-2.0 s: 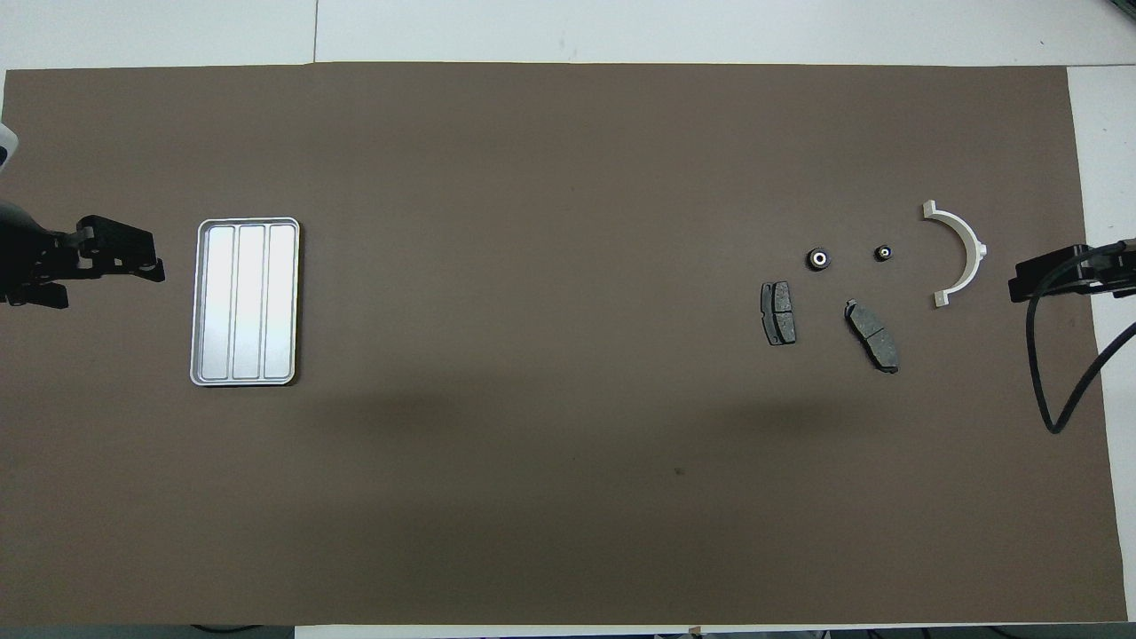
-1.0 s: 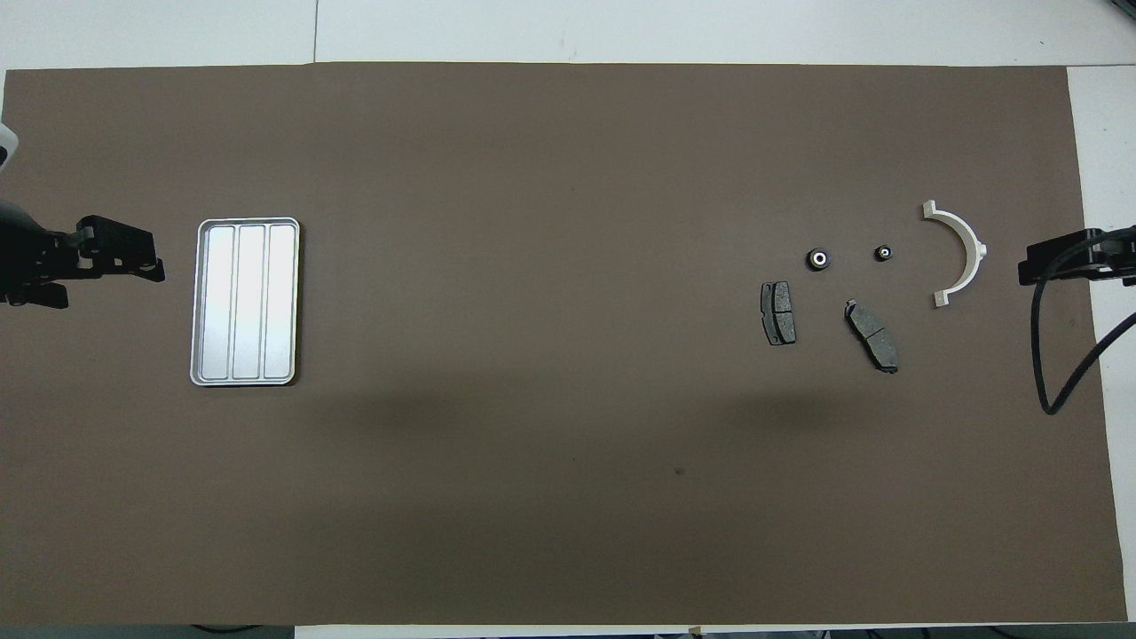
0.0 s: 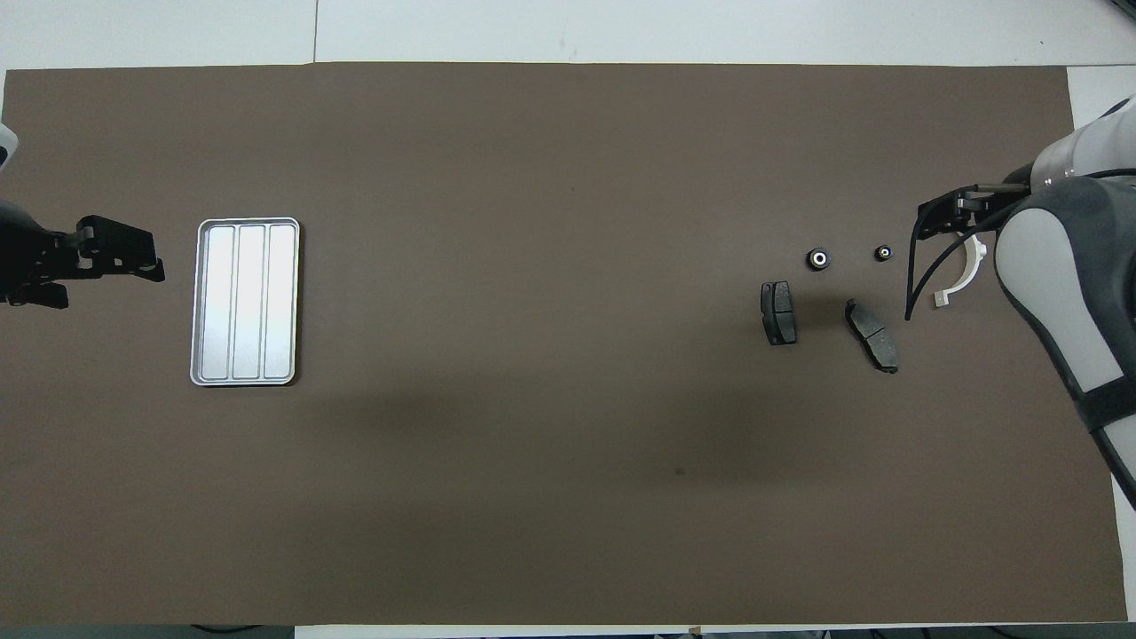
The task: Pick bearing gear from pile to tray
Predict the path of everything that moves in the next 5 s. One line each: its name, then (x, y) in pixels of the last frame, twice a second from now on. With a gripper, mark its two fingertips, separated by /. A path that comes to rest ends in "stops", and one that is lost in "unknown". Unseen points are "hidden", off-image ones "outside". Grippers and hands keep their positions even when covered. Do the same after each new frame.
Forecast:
robot's right gripper: (999, 236)/(924, 231) (969, 228)/(899, 225) (941, 232)/(876, 230) (925, 240)/(867, 240) (921, 246)/(863, 246) (915, 252)/(859, 253) (904, 256)/(863, 257) (888, 255)/(873, 255) (879, 194)/(860, 195) (694, 230)/(676, 233) (599, 266)/(581, 269)

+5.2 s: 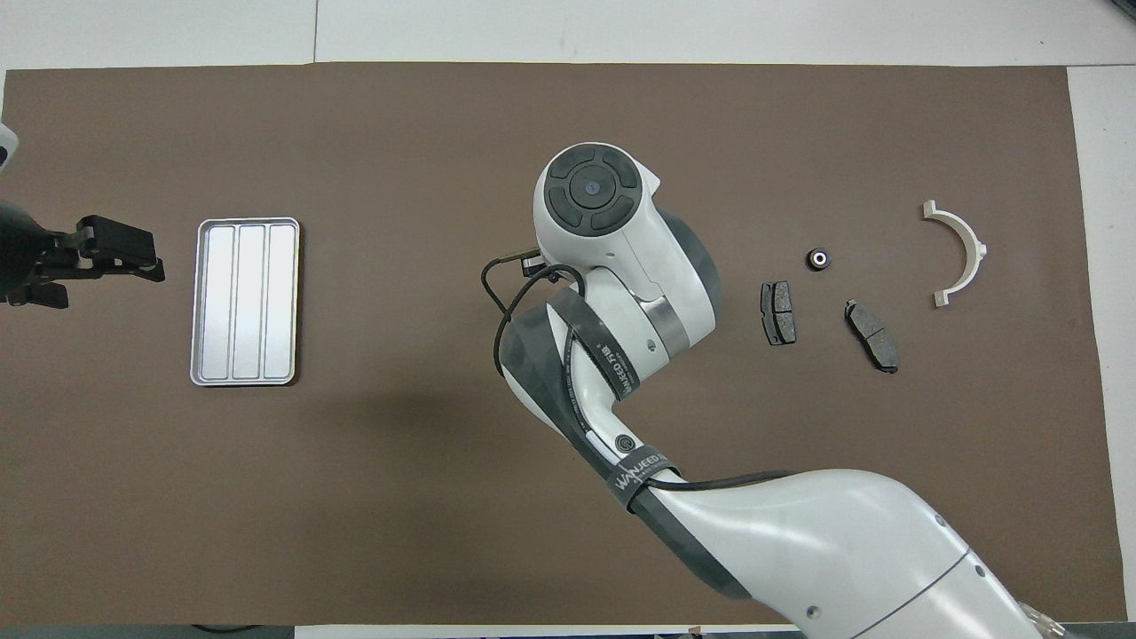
robot's left gripper: (152, 270)/(61, 296) (152, 270)/(61, 296) (153, 270)/(61, 295) (156, 271)/(65, 296) (185, 258)/(94, 279) (369, 261)/(289, 287) (534, 287)/(474, 316) (550, 274)/(494, 304) (552, 280)/(499, 309) (547, 285)/(504, 308) (540, 290)/(511, 305)
robot's right gripper: (588, 266)/(571, 269) (548, 291)/(532, 293) (537, 301)/(522, 303) (543, 303)/(519, 307) (650, 235)/(596, 239) (844, 172)/(787, 178) (872, 199)/(818, 204) (859, 210)/(806, 215) (848, 235)/(797, 240) (845, 245)/(795, 250) (844, 251)/(794, 256)

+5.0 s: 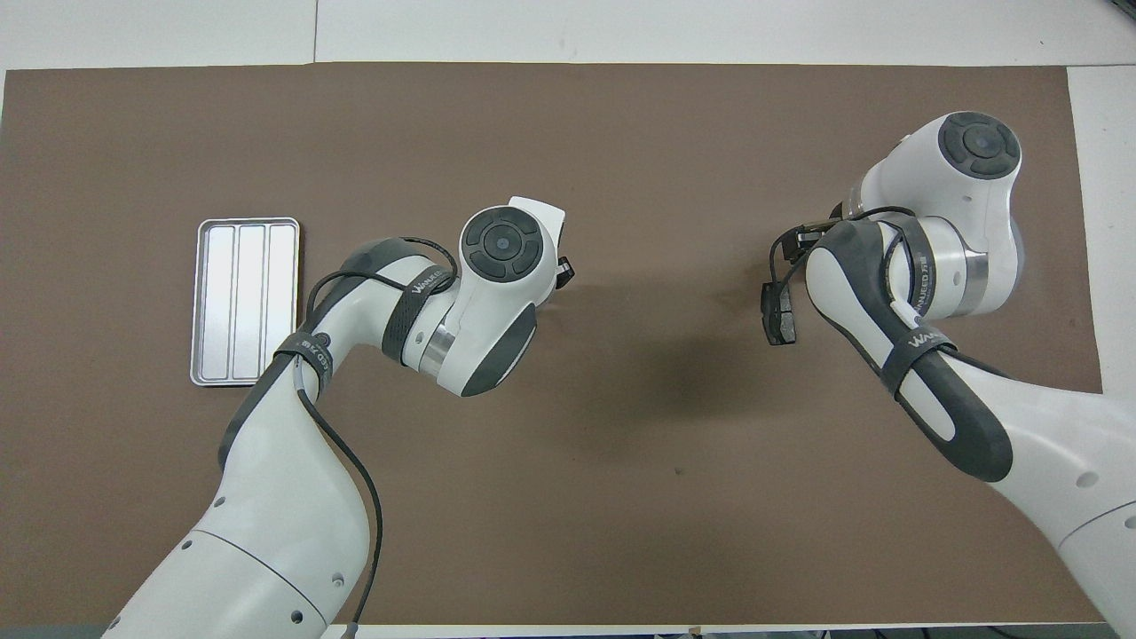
small black bearing gear: hidden hidden hidden hidden (311, 288) (282, 296) (254, 311) (260, 323) (261, 328) (261, 328) hidden
robot's left gripper: (540, 290)/(511, 305) (539, 290)/(511, 305) (531, 296)/(518, 303) (496, 279)/(483, 287) (354, 271)/(337, 277) (280, 295)/(263, 299) (252, 304)/(235, 307) (261, 319)/(246, 322) (270, 324)/(248, 328) (290, 296)/(229, 311) (404, 270)/(343, 294)
robot's right gripper: (844, 251)/(794, 256) (844, 254)/(794, 261) (842, 259)/(794, 265) (837, 261)/(796, 266) (826, 248)/(804, 251) (712, 247)/(686, 249) (551, 338)/(526, 342) (554, 332)/(531, 335) (556, 337)/(531, 340) (651, 259)/(583, 265) (933, 198)/(845, 208)

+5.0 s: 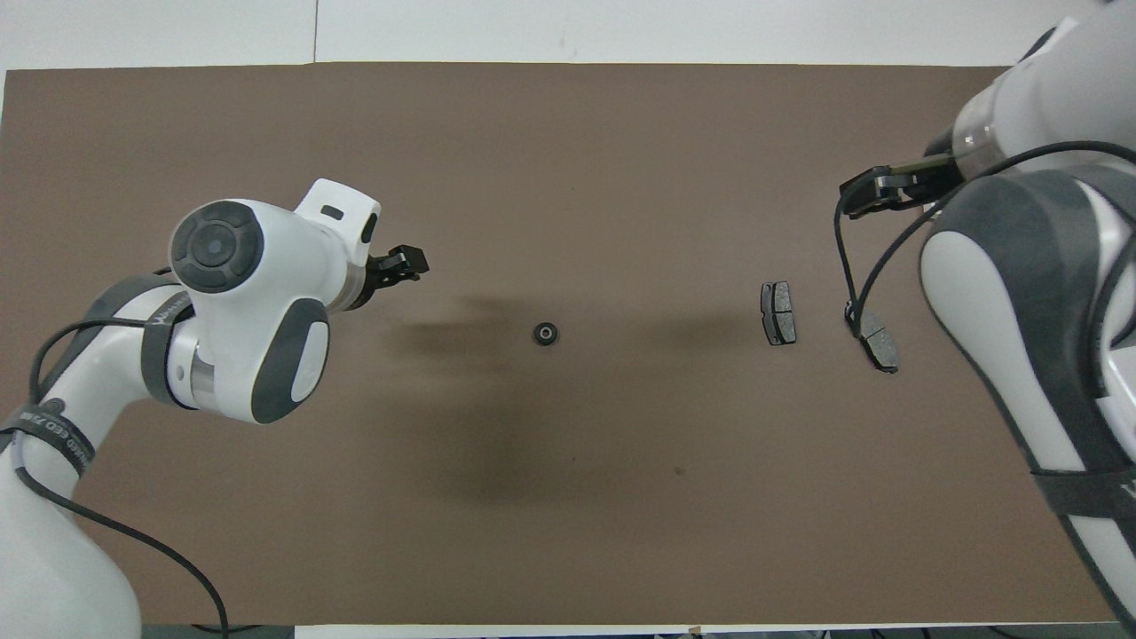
larger black bearing gear: (545, 334) (545, 334) hidden hidden hidden hidden hidden hidden hidden hidden (286, 248)
robot's left gripper: (407, 270)/(345, 295) (556, 282)/(497, 310) (565, 298)/(510, 324) (568, 297)/(515, 325) (566, 305)/(518, 332) (569, 308)/(522, 336) (563, 315)/(531, 334) (558, 319)/(535, 333) (543, 309)/(520, 323) (470, 274)/(446, 288) (301, 239)/(274, 249)
robot's right gripper: (936, 198)/(849, 208) (1012, 209)/(919, 217) (1045, 240)/(953, 249) (1063, 254)/(971, 259) (1075, 259)/(980, 264) (1071, 261)/(977, 261) (1079, 263)/(983, 263) stops

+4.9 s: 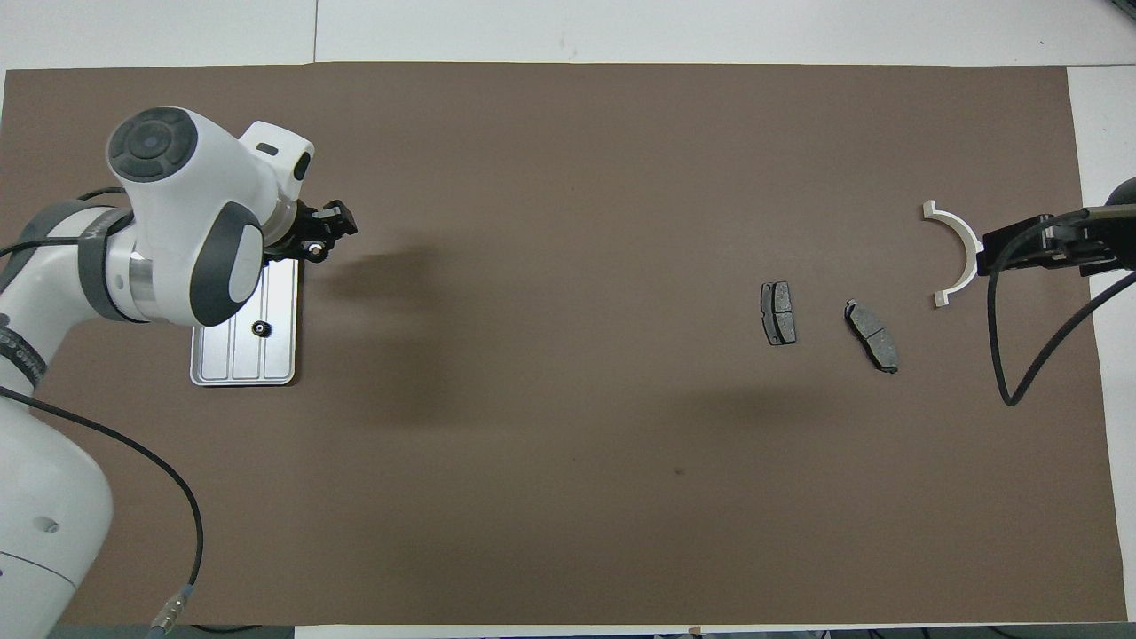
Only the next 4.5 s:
larger black bearing gear: (314, 249) (249, 253) (237, 268) stops
robot's left gripper: (335, 241)/(309, 252) (238, 242)/(210, 247) (245, 262)/(218, 265) (251, 269)/(224, 272) (253, 267)/(212, 272) (218, 247)/(162, 254) (150, 254)/(75, 264) (111, 265)/(22, 277) (126, 270)/(37, 280) (113, 271)/(21, 282)

